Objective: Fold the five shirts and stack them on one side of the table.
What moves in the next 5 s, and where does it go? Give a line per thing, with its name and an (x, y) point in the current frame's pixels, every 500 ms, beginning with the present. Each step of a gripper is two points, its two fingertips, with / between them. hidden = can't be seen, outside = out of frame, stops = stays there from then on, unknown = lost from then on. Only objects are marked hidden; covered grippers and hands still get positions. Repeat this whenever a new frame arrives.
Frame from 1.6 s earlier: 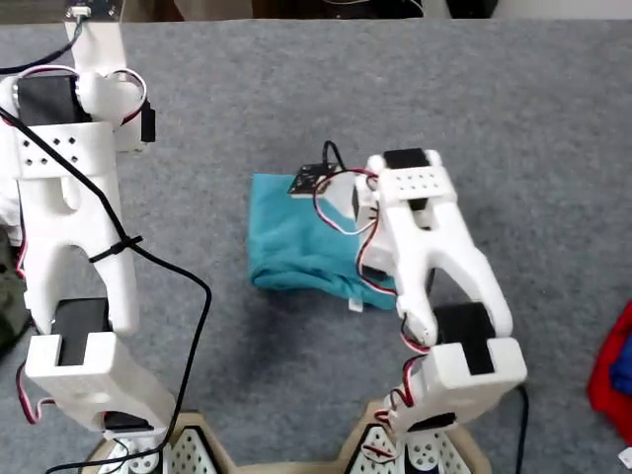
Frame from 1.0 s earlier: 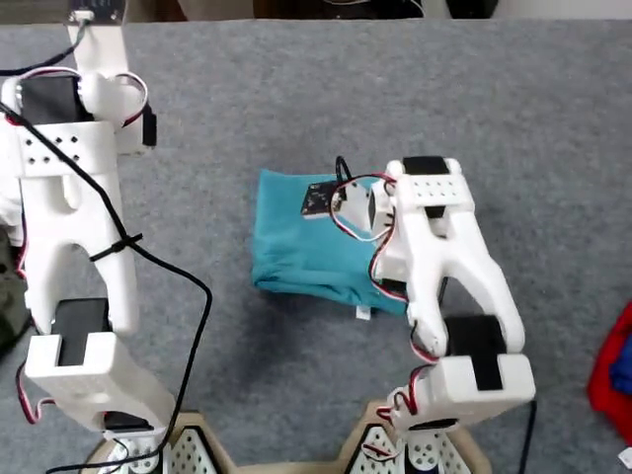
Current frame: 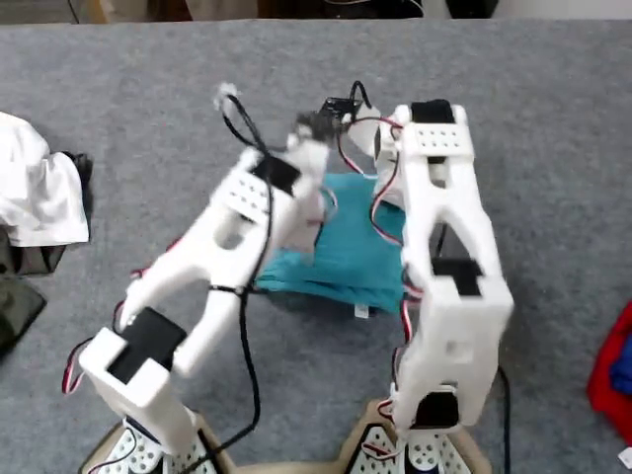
teal shirt: (331, 238) (331, 238) (332, 237) (333, 237) (337, 238) (341, 238) (344, 239) (343, 240) (342, 241) stops
left gripper: (280, 251)/(292, 255) (273, 237)/(285, 240) (265, 223)/(277, 225) (258, 208)/(270, 209) (264, 200)/(275, 201) (265, 190)/(275, 191) (252, 187)/(262, 188) (260, 228)/(270, 232) (279, 279)/(289, 283) (267, 253)/(278, 256) (241, 224)/(252, 226)
right gripper: (406, 211)/(411, 201) (406, 202)/(411, 193) (406, 192)/(412, 184) (406, 183)/(413, 176) (409, 235)/(416, 228) (414, 278)/(421, 271) (429, 275)/(436, 268) (439, 224)/(447, 217) (420, 209)/(427, 202) (420, 191)/(428, 184) (425, 182)/(433, 176)

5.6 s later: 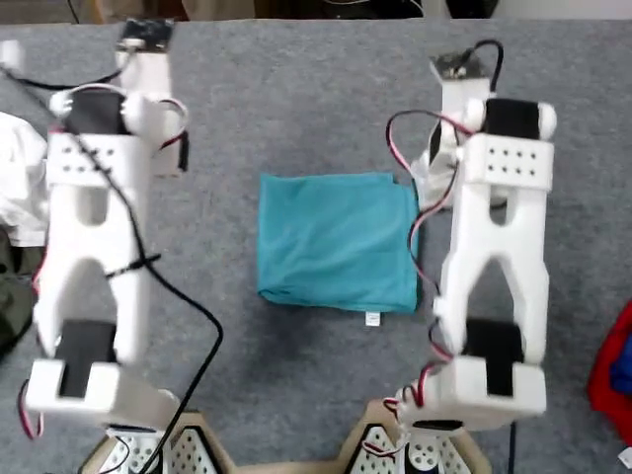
teal shirt: (337, 242) (337, 242) (337, 242) (337, 242) (337, 242) (337, 242) (338, 241) (339, 239) (371, 220) (388, 212) (395, 209)
left gripper: (140, 179)/(152, 179) (118, 241)/(130, 242) (120, 257)/(132, 258) (120, 260)/(132, 261) (120, 260)/(132, 261) (120, 260)/(132, 261) (120, 260)/(132, 261) (120, 260)/(132, 261) (120, 260)/(132, 261) (122, 263)/(134, 264) (123, 266)/(135, 267)
right gripper: (449, 221)/(459, 219) (429, 299)/(444, 299) (406, 290)/(434, 301) (384, 286)/(417, 306) (380, 287)/(413, 310) (378, 277)/(409, 301) (387, 282)/(402, 294) (398, 284)/(406, 290) (447, 243)/(455, 247) (462, 224)/(478, 229) (461, 212)/(482, 226)

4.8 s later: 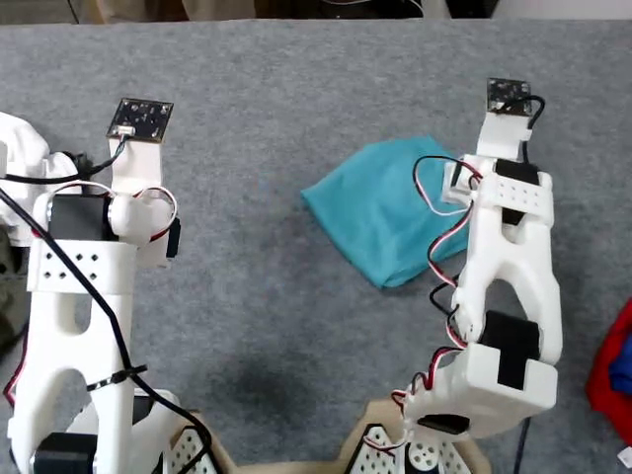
teal shirt: (395, 209) (395, 209) (395, 209) (395, 207) (401, 203) (480, 222) (576, 247) hidden hidden hidden hidden
right gripper: (464, 217)/(486, 222) (457, 204)/(476, 232) (442, 194)/(460, 226) (453, 207)/(461, 219) (463, 212)/(469, 221) (521, 244)/(526, 253) (592, 283)/(595, 292) outside outside outside outside

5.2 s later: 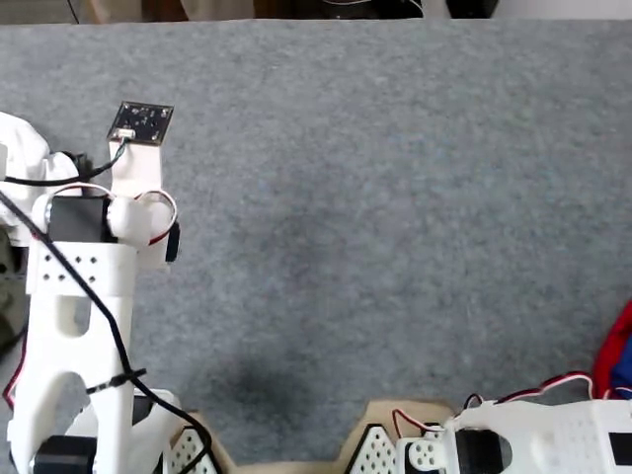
dark olive printed shirt: (25, 265) hidden (25, 265) (25, 265) (24, 264) (25, 255) (50, 229) (128, 237) (162, 254) (179, 263) (194, 269)
white shirt: (35, 188) (35, 188) (35, 188) (35, 188) (35, 188) (35, 187) (39, 183) (49, 178) stops
left gripper: (123, 269)/(135, 270) (89, 278)/(102, 277) outside outside outside outside (36, 182)/(43, 178) (144, 231)/(153, 233) (212, 287)/(221, 291) (212, 312)/(233, 323) (196, 324)/(230, 341)
right gripper: outside outside (538, 210)/(562, 229) (408, 197)/(448, 207) (405, 201)/(445, 213) (411, 216)/(448, 228) (455, 242)/(487, 258) (504, 285)/(530, 306) (504, 306)/(531, 326) (505, 303)/(534, 320) (508, 296)/(539, 308)

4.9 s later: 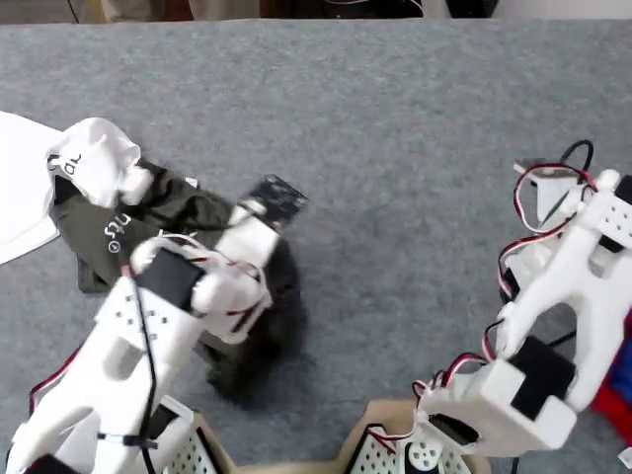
dark olive printed shirt: (193, 269) (199, 272) (203, 275) (203, 275) (203, 275) (203, 275) (203, 275) (203, 275) (206, 275) (223, 273) (257, 267)
left gripper: (201, 326)/(235, 345) (172, 315)/(212, 327) (156, 308)/(197, 319) (157, 308)/(198, 323) (158, 309)/(199, 325) (134, 298)/(174, 306) (93, 279)/(132, 274) (85, 276)/(108, 269) (93, 282)/(104, 277) (100, 289)/(108, 285) (110, 295)/(119, 293)
right gripper: (508, 297)/(538, 311) (511, 292)/(544, 296) (509, 291)/(543, 289) (505, 293)/(539, 290) (505, 293)/(539, 290) (466, 290)/(494, 279) (401, 285)/(420, 261) (285, 293)/(302, 261) (245, 278)/(257, 259) (320, 235)/(327, 227) (414, 210)/(421, 202)

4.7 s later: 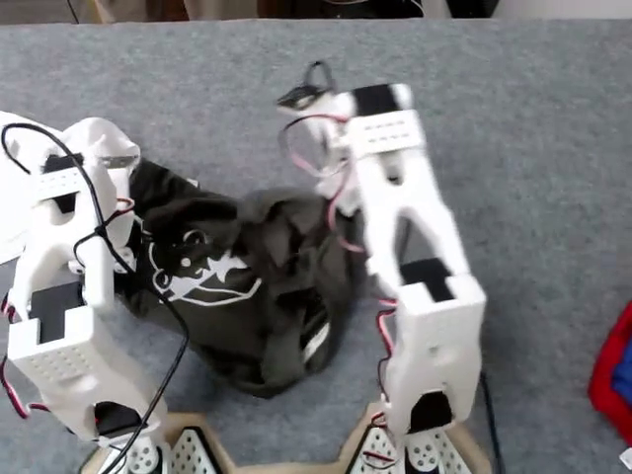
dark olive printed shirt: (233, 273) (267, 265) (276, 267) (274, 267) (273, 267) (272, 265) (275, 262) (281, 259) (283, 258) (279, 260) (278, 263)
left gripper: (103, 292)/(112, 289) (117, 298)/(126, 296) (134, 305)/(143, 305) (121, 316)/(130, 316) (116, 320)/(124, 320) (114, 307)/(123, 307) (135, 269)/(144, 270) (172, 219)/(181, 221) (174, 224)/(183, 225) (133, 302)/(142, 303) (124, 340)/(133, 342)
right gripper: (360, 216)/(367, 208) (437, 211)/(450, 203) (451, 220)/(479, 208) (401, 203)/(428, 186) (379, 195)/(398, 181) (379, 183)/(390, 176) (387, 169)/(395, 164) (398, 157)/(406, 151) (405, 150)/(413, 145) stops

